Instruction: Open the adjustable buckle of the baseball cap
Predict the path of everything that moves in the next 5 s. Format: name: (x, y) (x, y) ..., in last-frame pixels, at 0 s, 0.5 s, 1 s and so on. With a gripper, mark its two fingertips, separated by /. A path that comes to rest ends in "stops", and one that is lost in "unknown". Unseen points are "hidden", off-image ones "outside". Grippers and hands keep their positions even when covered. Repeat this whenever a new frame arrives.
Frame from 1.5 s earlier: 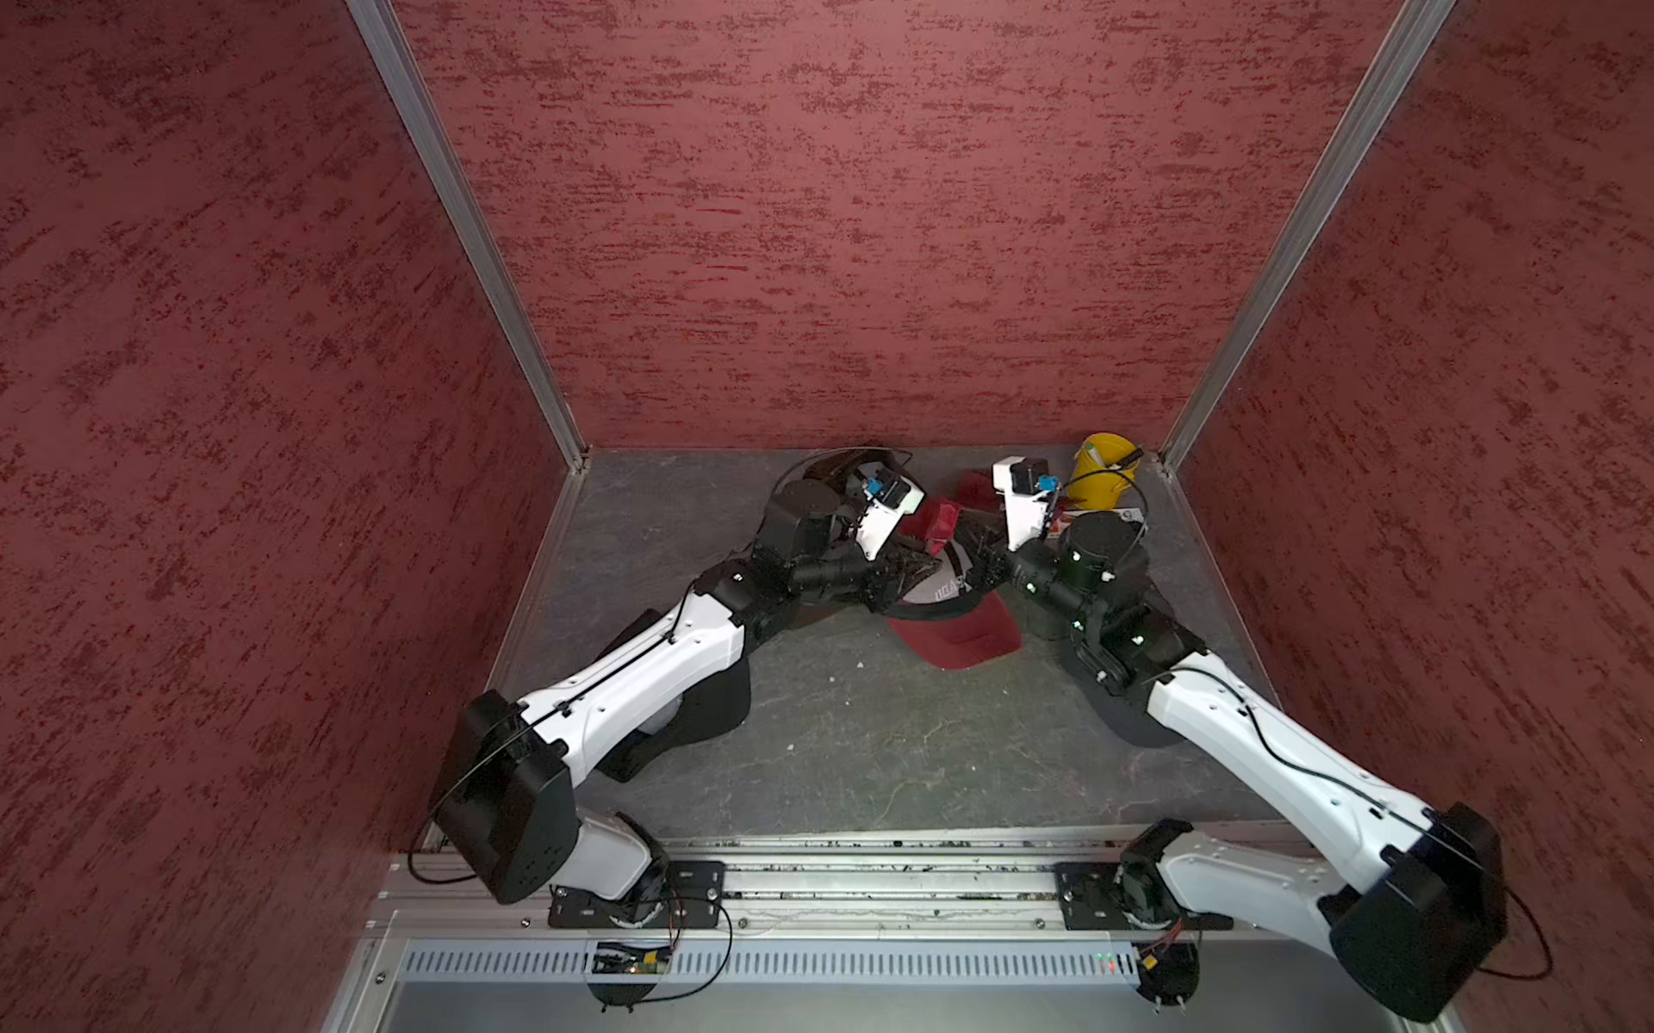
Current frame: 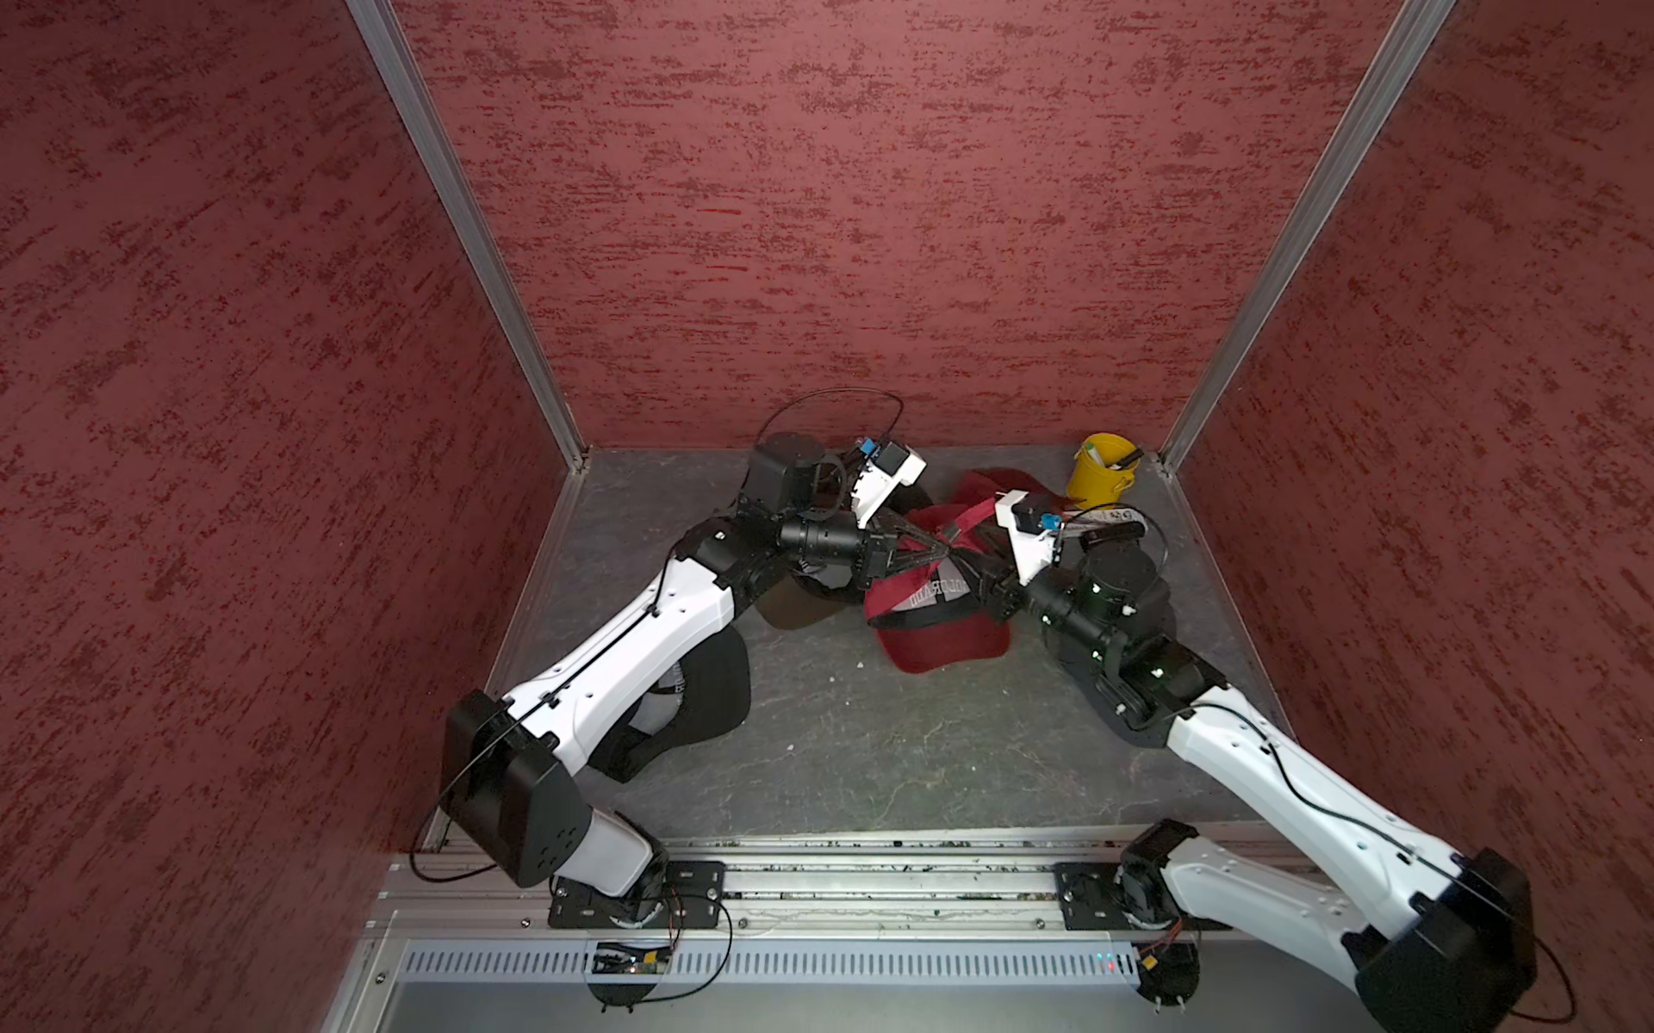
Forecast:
red cap with white lettering: (938, 602) (941, 612) (944, 622) (946, 630) (946, 631) (947, 636) (949, 635) (940, 624) (938, 631) stops

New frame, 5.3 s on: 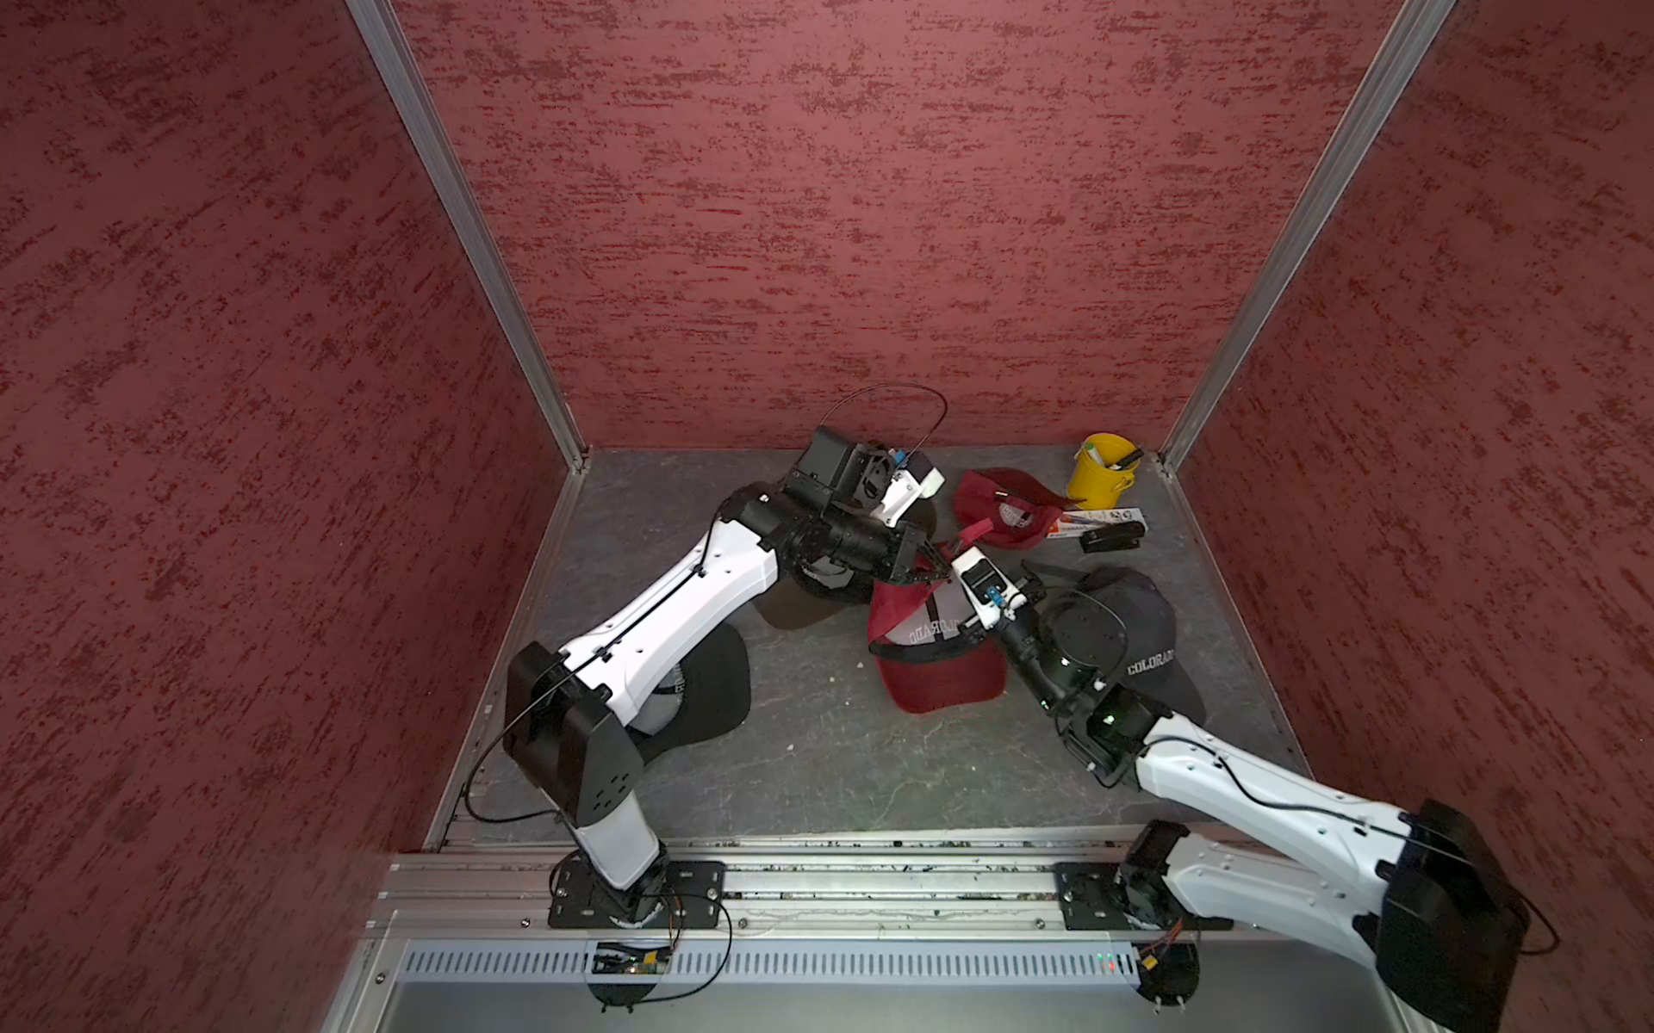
red cap with white lettering: (933, 640) (949, 615) (966, 589) (966, 565) (967, 552) (974, 558) (978, 563) (984, 563) (995, 574) (1027, 623) (1026, 641)
left gripper: (941, 563)/(938, 571) (942, 576)/(937, 586) (943, 589)/(936, 601) (921, 543)/(917, 558) (921, 544)/(916, 562) (957, 587)/(950, 606) (982, 601)/(974, 619) (983, 593)/(975, 609) (980, 597)/(973, 609) (1004, 644)/(999, 656) (1007, 674)/(1002, 687)
right gripper: (946, 566)/(956, 558) (965, 551)/(976, 544) (984, 537)/(996, 530) (999, 516)/(1012, 508) (990, 514)/(1001, 503) (976, 518)/(987, 505) (974, 518)/(985, 505) (982, 518)/(992, 503) (1015, 510)/(1028, 481) (1063, 528)/(1078, 498) (1061, 544)/(1075, 519)

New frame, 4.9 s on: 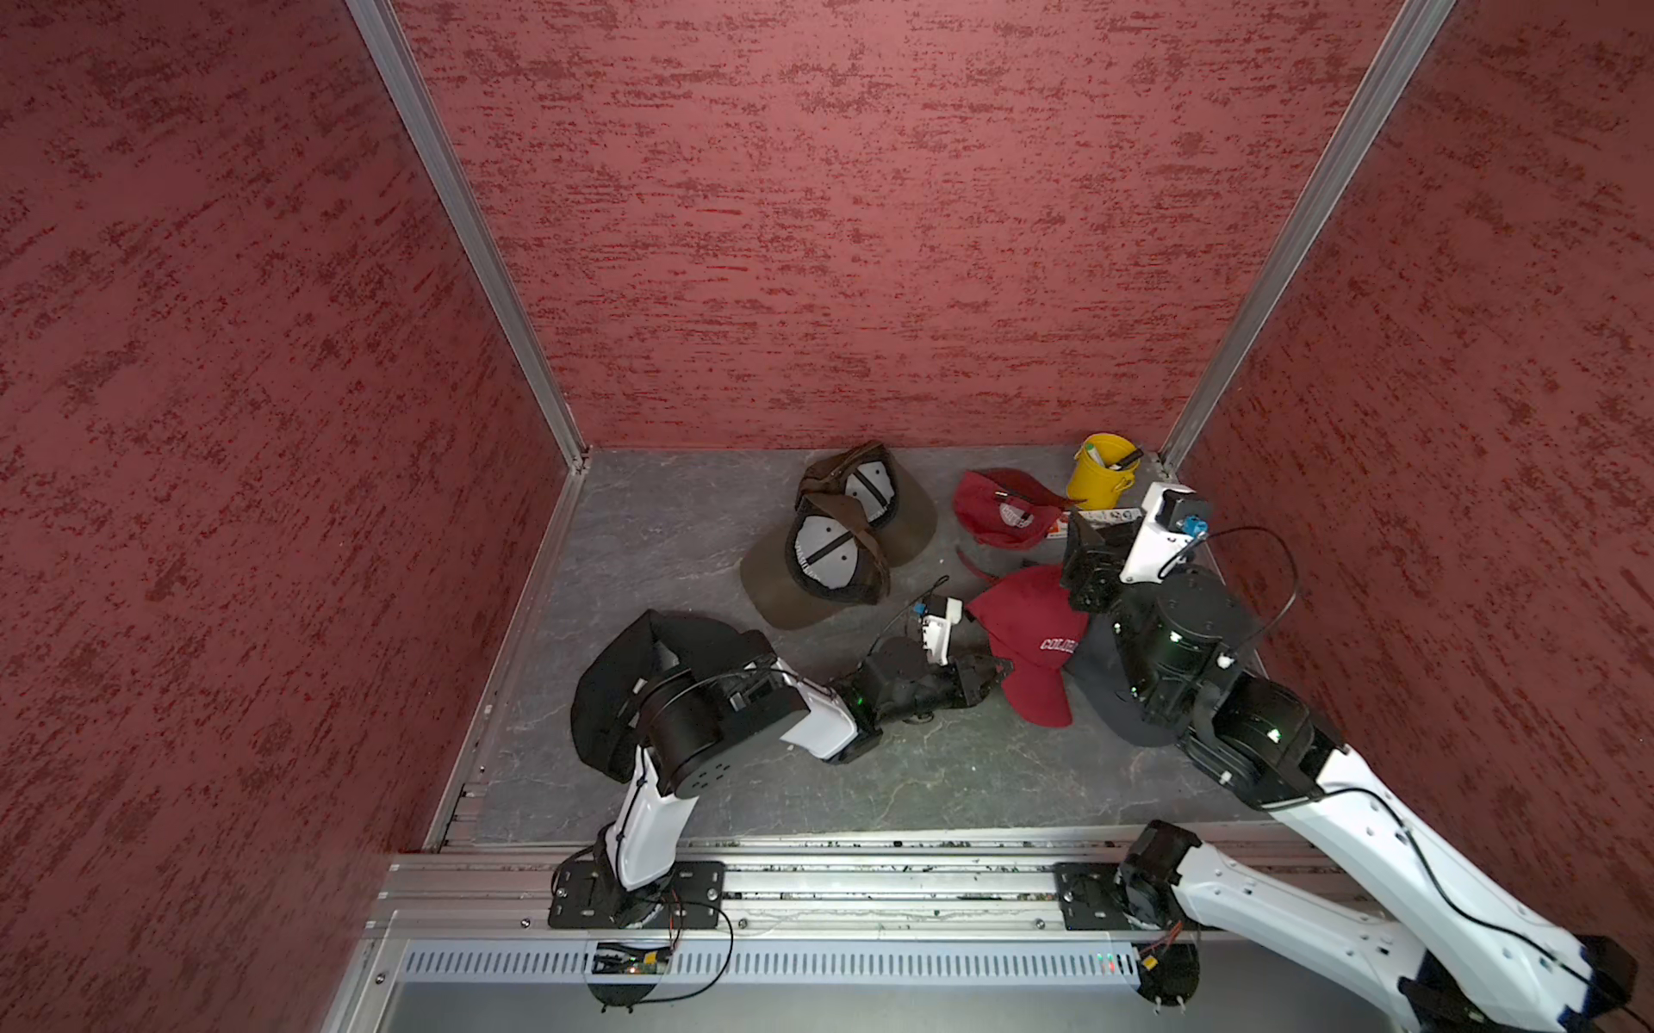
red cap with white lettering: (1029, 638) (1016, 656) (1008, 666) stops
brown baseball cap: (814, 563) (814, 563) (814, 563) (814, 563) (814, 563) (816, 563) (819, 563) (822, 566) (828, 570) (843, 575) (848, 551)
left gripper: (1008, 666)/(1003, 679) (1003, 703)/(998, 718) (1014, 731)/(1009, 748) (918, 614)/(912, 638) (830, 538)/(826, 562) (815, 523)/(811, 543) (817, 519)/(811, 535) (820, 523)/(814, 537) (820, 530)/(816, 543) (813, 543)/(810, 553) (802, 530)/(803, 540)
right gripper: (1065, 542)/(1078, 516) (1047, 552)/(1062, 529) (1026, 558)/(1043, 539) (982, 560)/(995, 542) (935, 560)/(941, 538) (924, 559)/(929, 536) (923, 558)/(928, 535) (925, 564)/(931, 540) (927, 569)/(932, 546) (925, 572)/(930, 549) (922, 558)/(930, 538)

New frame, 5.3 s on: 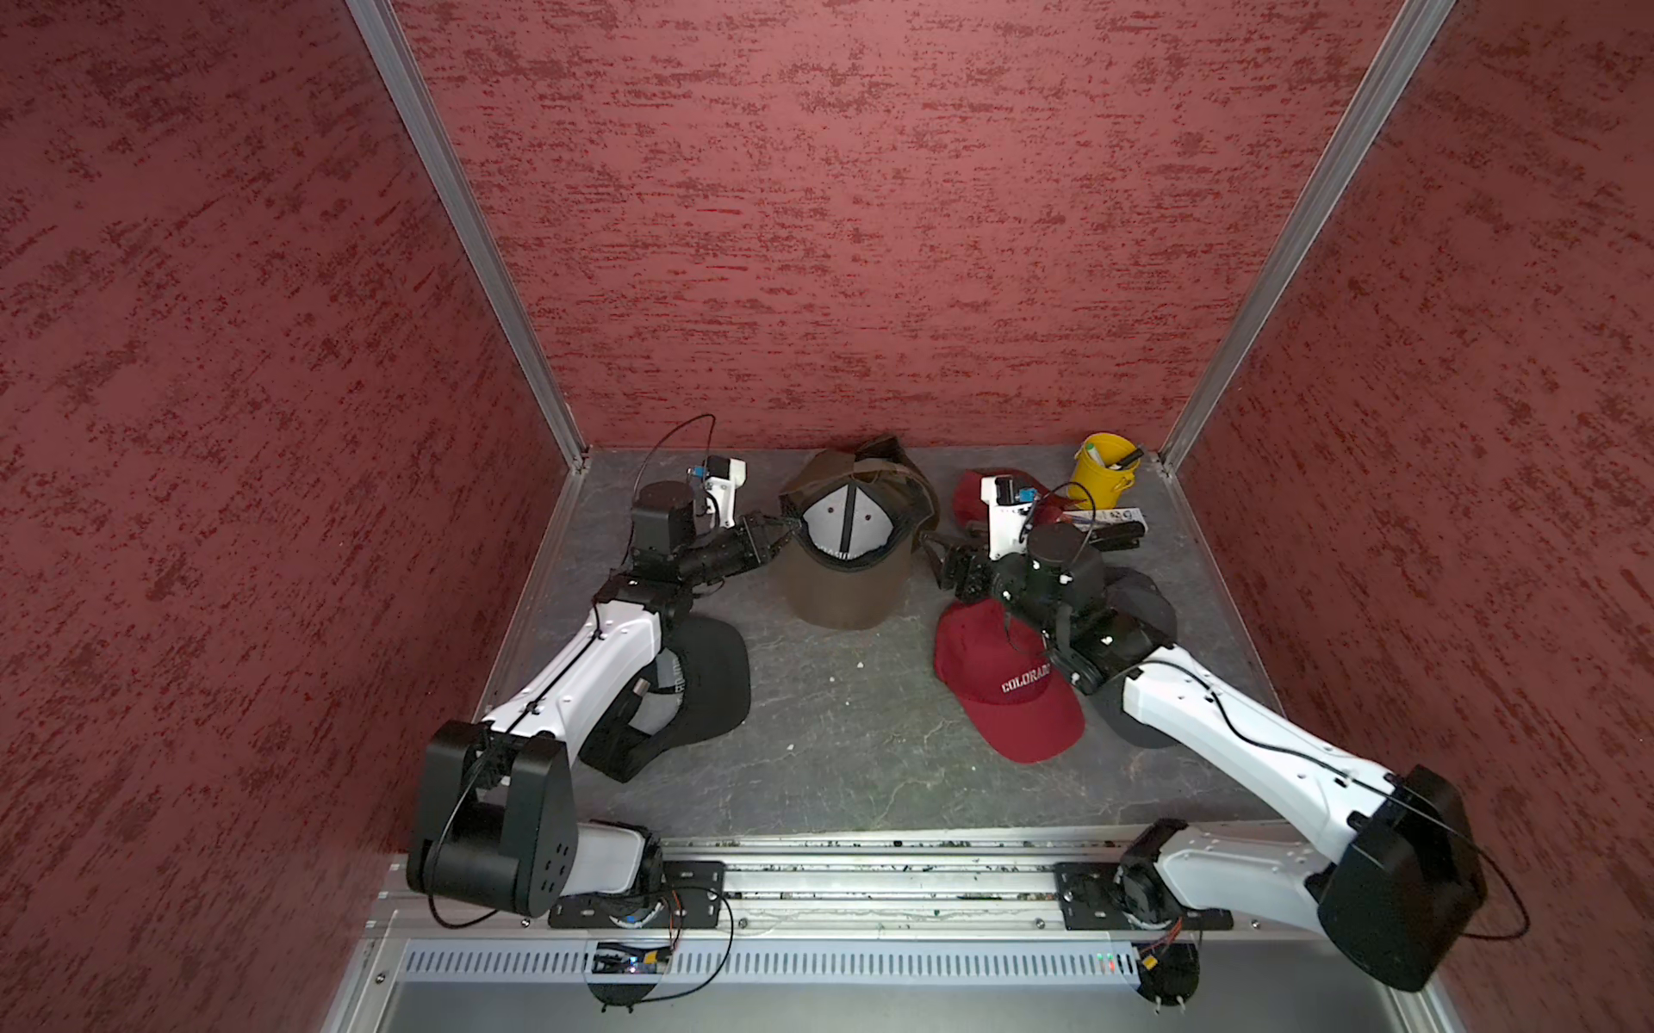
brown baseball cap: (850, 537) (858, 545) (869, 547) (892, 548) (917, 538) (928, 522) (934, 535) (934, 542) (932, 547) stops
left gripper: (796, 522)/(799, 532) (806, 529)/(809, 540) (819, 530)/(821, 540) (841, 540)/(843, 551) (871, 545)/(867, 560) (902, 540)/(889, 560) (947, 482)/(936, 502) (957, 474)/(947, 493) (958, 478)/(949, 496) (959, 483)/(951, 498) (938, 491)/(933, 505)
right gripper: (920, 550)/(930, 532) (923, 537)/(933, 522) (936, 535)/(945, 522) (954, 533)/(962, 520) (962, 529)/(970, 516) (969, 529)/(977, 516) (961, 525)/(968, 512) stops

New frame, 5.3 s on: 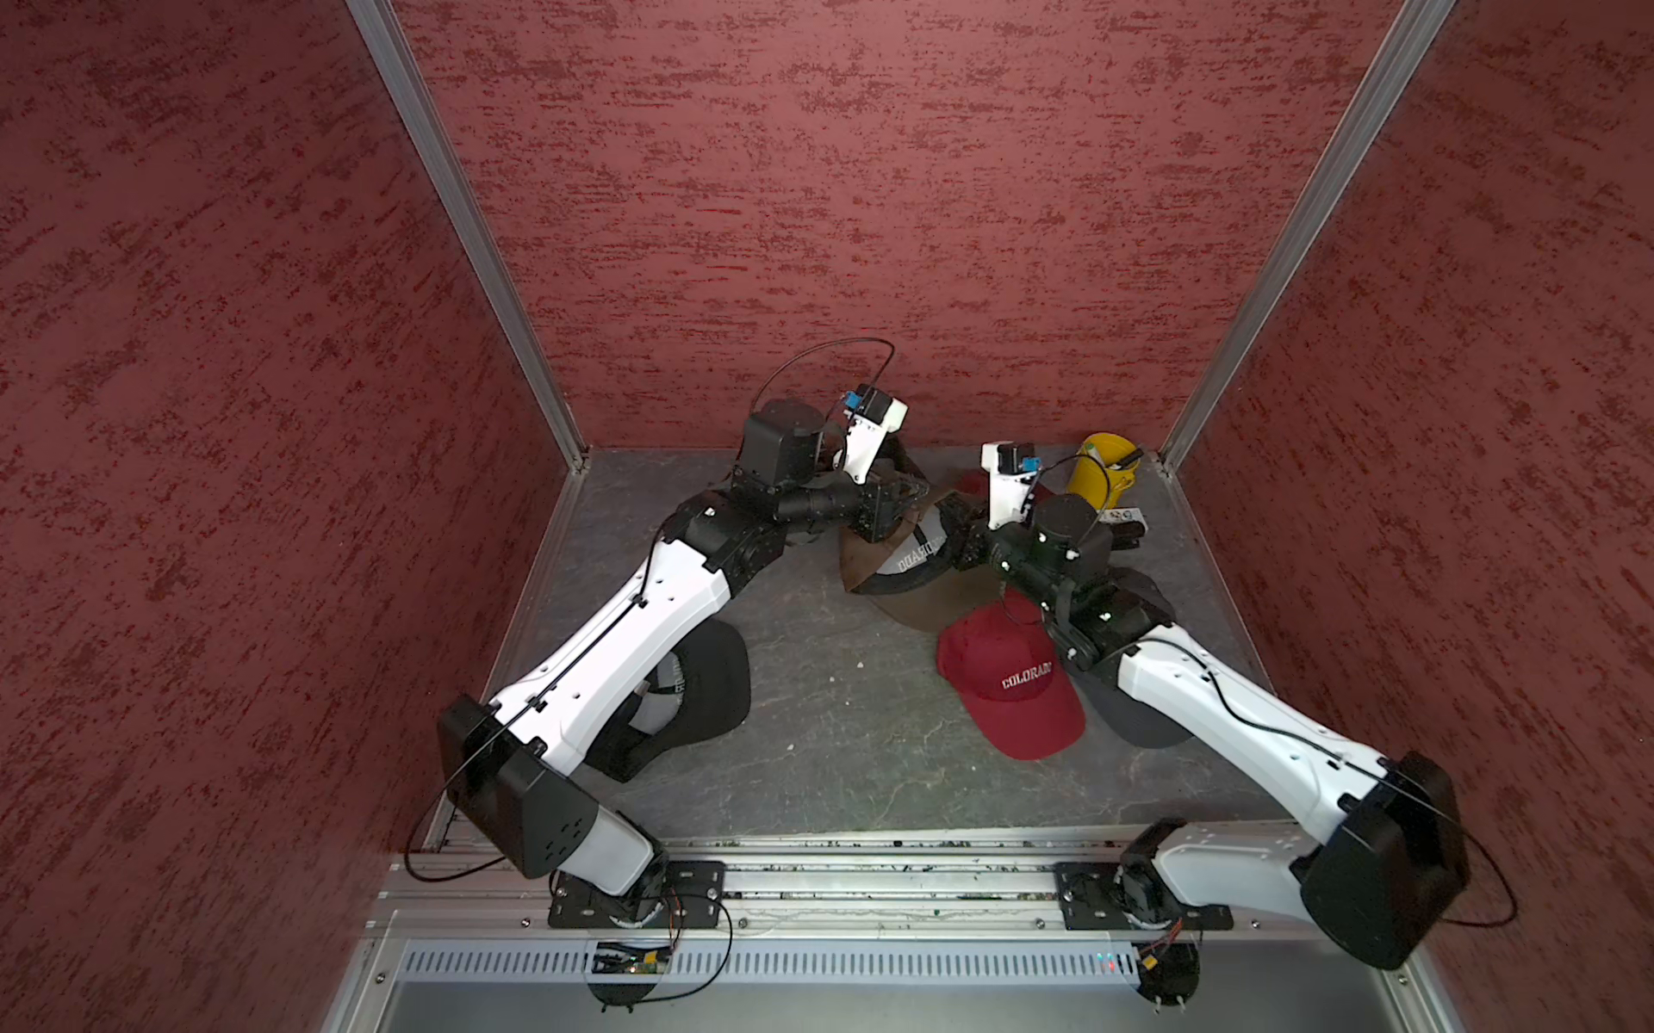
brown baseball cap: (917, 558) (914, 561) (919, 557) (923, 549) (923, 546) (920, 547) (919, 546) (906, 555) (879, 565) (867, 572) (887, 584)
left gripper: (925, 496)/(923, 509) (921, 495)/(918, 510) (887, 473)/(882, 495) (878, 521)/(872, 539) (904, 550)/(897, 565) (909, 550)/(901, 566) (904, 538)/(899, 556) (900, 530)/(896, 547) (897, 526)/(895, 538) (913, 534)/(910, 544) (917, 539)/(914, 549)
right gripper: (948, 529)/(956, 516) (946, 529)/(954, 516) (946, 529)/(954, 516) (944, 526)/(952, 513) (937, 522)/(945, 509) (935, 521)/(943, 508) (932, 519)/(940, 506) (928, 519)/(936, 507) (920, 522)/(927, 512) (918, 538)/(925, 527) (920, 544)/(927, 534)

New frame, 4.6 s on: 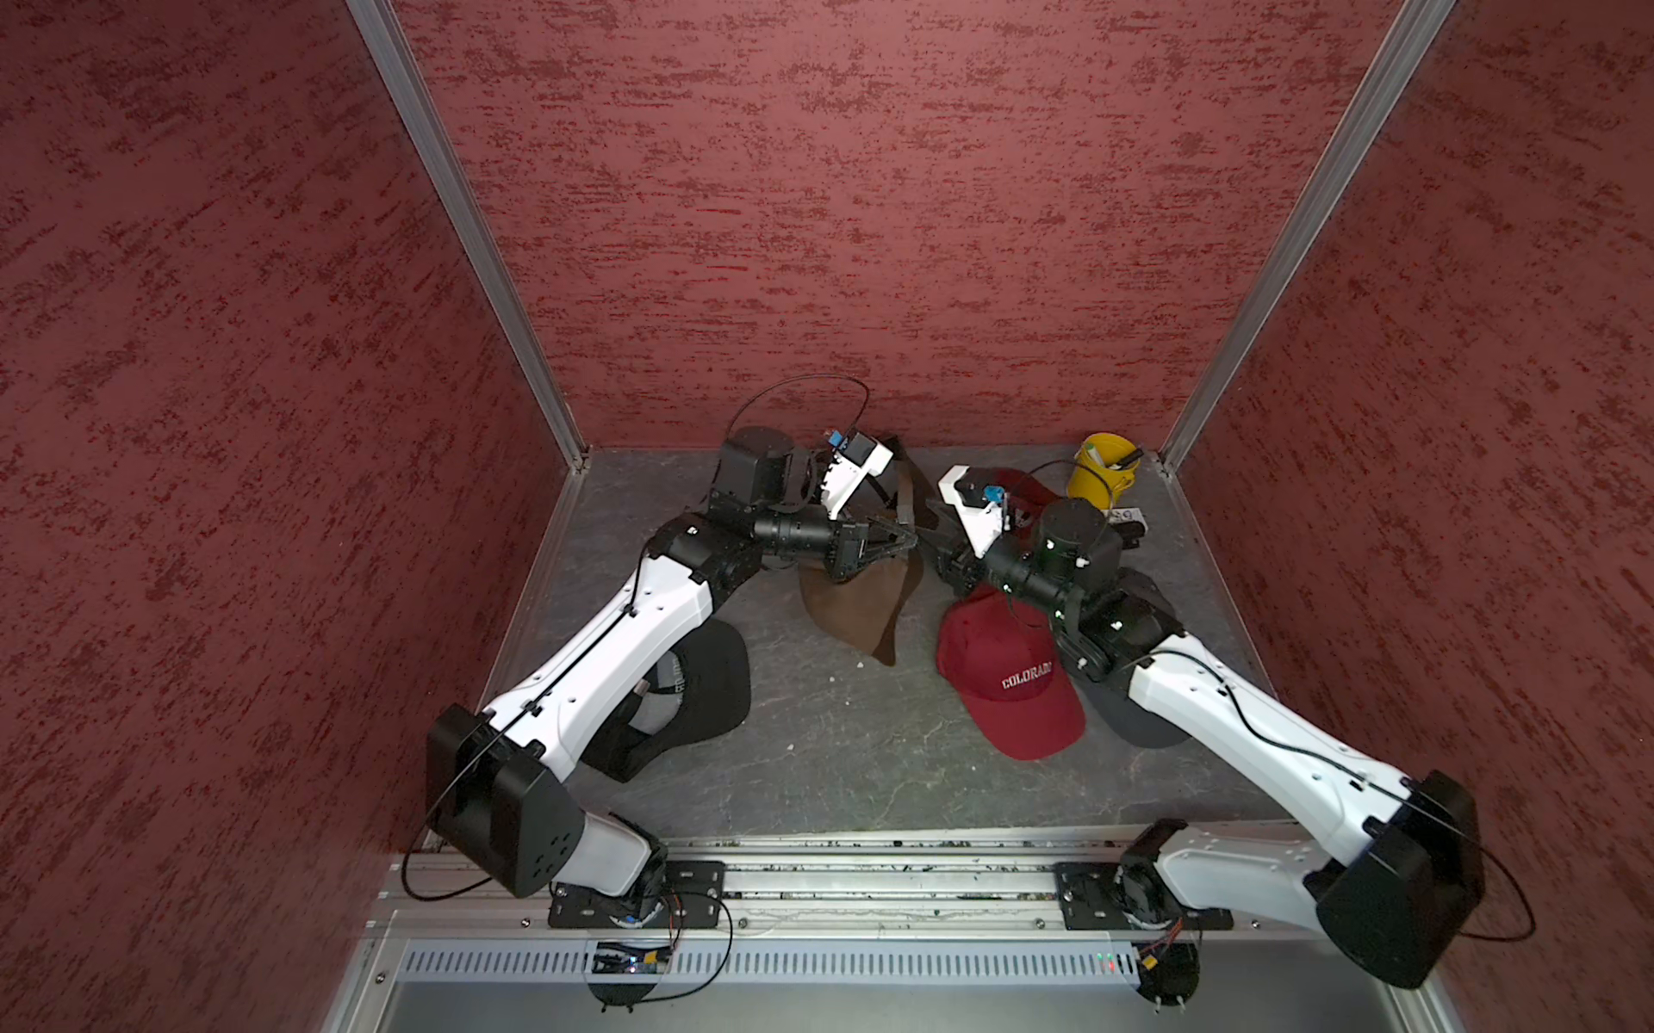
brown baseball cap: (866, 573) (890, 585) (889, 591) (899, 579) (909, 572) (924, 564) (916, 575) (891, 588) (893, 601) (907, 623) (905, 623)
left gripper: (915, 535)/(912, 545) (917, 539)/(915, 550) (920, 535)/(917, 548) (922, 535)/(920, 547) (929, 531)/(926, 543) (952, 525)/(949, 538) (946, 531)/(944, 542) (936, 534)/(934, 545) (941, 547)/(937, 558) (943, 563)/(938, 574) (943, 575)/(938, 583)
right gripper: (917, 540)/(925, 529) (920, 545)/(928, 534) (925, 540)/(933, 530) (925, 537)/(933, 527) (935, 527)/(943, 517) (952, 515)/(960, 504) (944, 524)/(952, 513) (926, 558)/(934, 548) (931, 568)/(938, 557) stops

